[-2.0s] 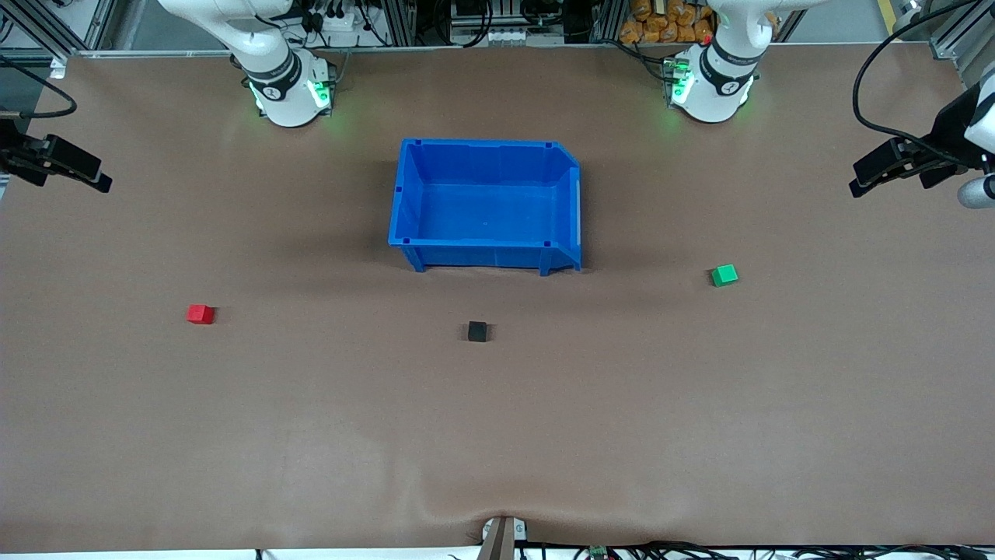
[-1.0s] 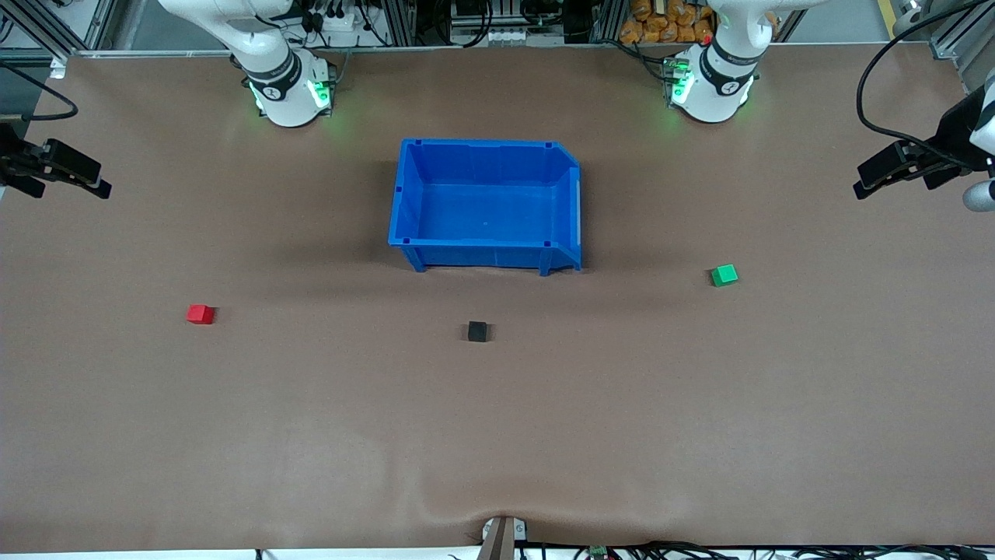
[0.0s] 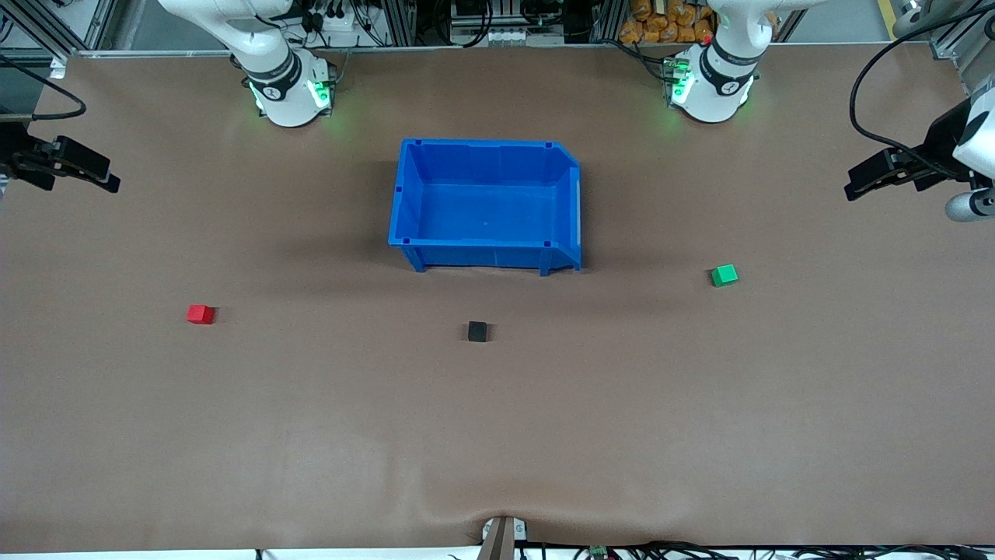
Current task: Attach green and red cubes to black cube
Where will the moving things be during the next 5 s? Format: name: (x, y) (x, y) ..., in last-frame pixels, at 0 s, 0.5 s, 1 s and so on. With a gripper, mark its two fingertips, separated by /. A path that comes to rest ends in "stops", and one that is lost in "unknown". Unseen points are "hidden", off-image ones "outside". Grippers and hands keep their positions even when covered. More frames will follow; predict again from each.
red cube: (201, 314) (201, 314) (201, 314) (201, 314) (201, 314) (201, 314) (201, 314) (201, 314) (201, 315) (208, 319) (263, 331)
robot's left gripper: (857, 197)/(922, 186) (846, 209)/(909, 199) (822, 237)/(880, 228) (815, 247)/(873, 239) (816, 248)/(874, 240) (806, 259)/(861, 252) (789, 270)/(841, 263) (776, 279)/(825, 270) (764, 286)/(811, 276) (745, 293)/(786, 278) (724, 294)/(762, 280)
robot's right gripper: (56, 185)/(116, 186) (61, 189)/(121, 190) (70, 193)/(130, 194) (138, 261)/(191, 261) (124, 300)/(174, 305) (152, 309)/(195, 313) (172, 311)/(212, 309) (183, 312)/(220, 311) (196, 313)/(214, 313) (198, 318)/(214, 315) (222, 346)/(236, 334)

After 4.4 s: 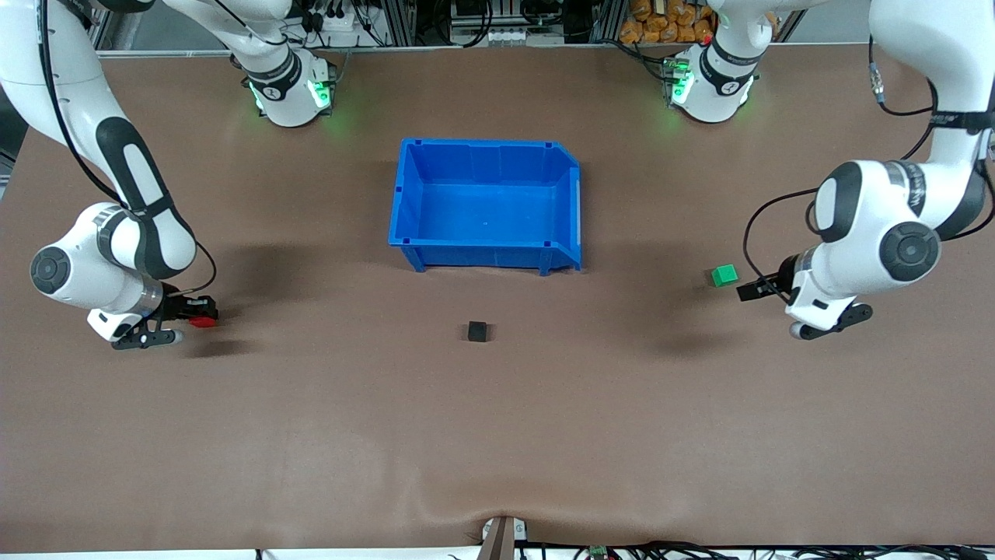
red cube: (202, 317) (258, 330) (313, 342) hidden hidden hidden hidden hidden hidden (459, 334) (459, 334)
robot's left gripper: (748, 292)/(790, 277) (726, 295)/(764, 280) (720, 288)/(757, 275) (721, 285)/(758, 271) (721, 283)/(754, 271) (721, 284)/(750, 273) (722, 286)/(748, 277) (723, 286)/(746, 277) stops
robot's right gripper: (198, 317)/(214, 315) (219, 342)/(233, 331) (281, 362)/(288, 344) (378, 353)/(380, 335) (422, 345)/(422, 328) (443, 336)/(445, 319) (449, 345)/(452, 328) (456, 348)/(460, 317) (436, 366)/(445, 326) (306, 405)/(335, 364) (172, 402)/(219, 370)

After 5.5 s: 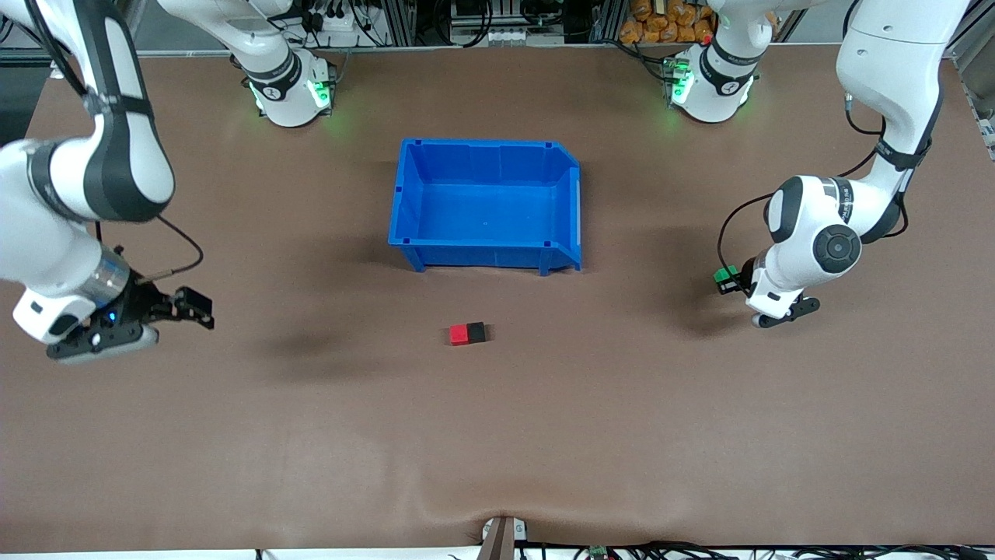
green cube: (726, 277) (740, 299) (728, 311) (668, 315) (607, 319) (566, 325) (537, 333) (514, 339) (510, 338) (502, 336) (496, 331)
robot's left gripper: (727, 288)/(742, 282) (744, 310)/(758, 300) (737, 321)/(749, 309) (694, 324)/(704, 310) (620, 330)/(628, 314) (567, 335)/(574, 318) (530, 343)/(533, 326) (526, 346)/(528, 329) (522, 344)/(522, 328) (513, 341)/(512, 325) (507, 336)/(506, 320)
robot's right gripper: (158, 336)/(210, 324) (104, 270)/(160, 267) (60, 239)/(116, 248) (61, 220)/(119, 227) (34, 190)/(95, 200) (61, 180)/(123, 187) (53, 179)/(113, 186) (44, 176)/(105, 185) (27, 170)/(86, 182) stops

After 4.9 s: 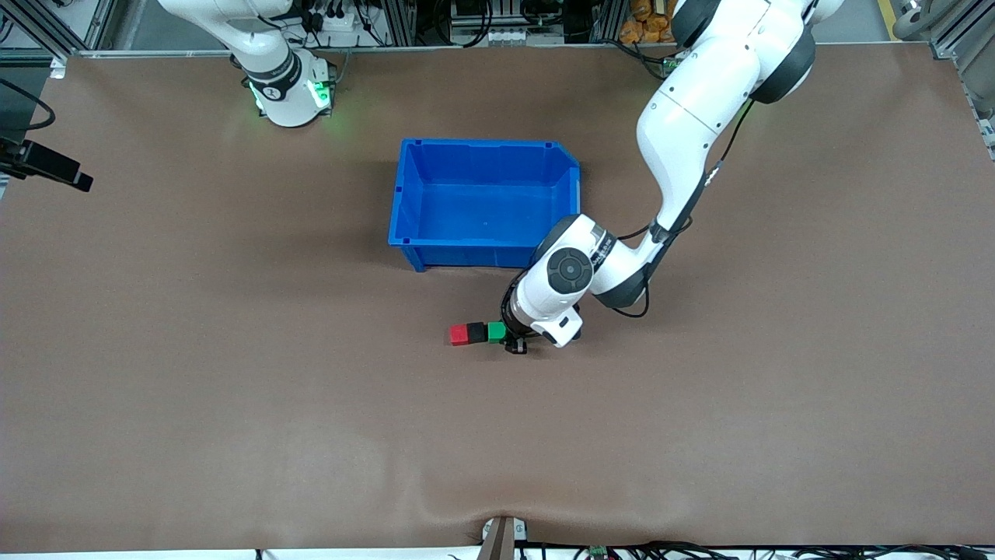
robot's left gripper: (508, 337)/(506, 320) (506, 336)/(505, 319) (508, 340)/(507, 324) (514, 344)/(513, 327) (517, 348)/(516, 331) (517, 361)/(516, 326) (570, 374)/(577, 329) (627, 362)/(648, 318) (691, 348)/(723, 309) (757, 319)/(800, 290) (818, 275)/(869, 253)

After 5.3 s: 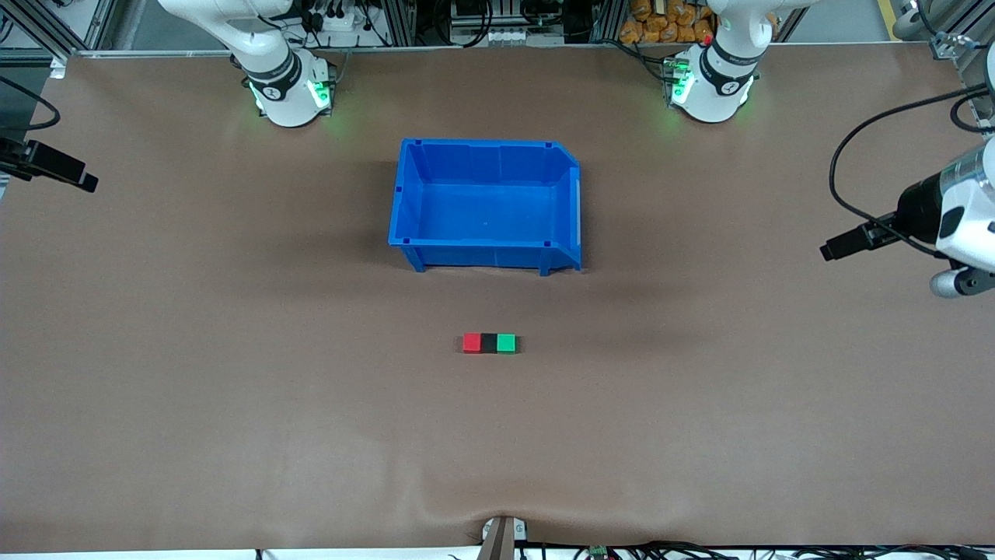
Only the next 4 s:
robot's left gripper: (833, 255)/(887, 235) (845, 232)/(906, 219) (846, 227)/(910, 218) (861, 226)/(928, 220) (859, 220)/(927, 215) (856, 189)/(926, 185) (867, 179)/(938, 174) stops

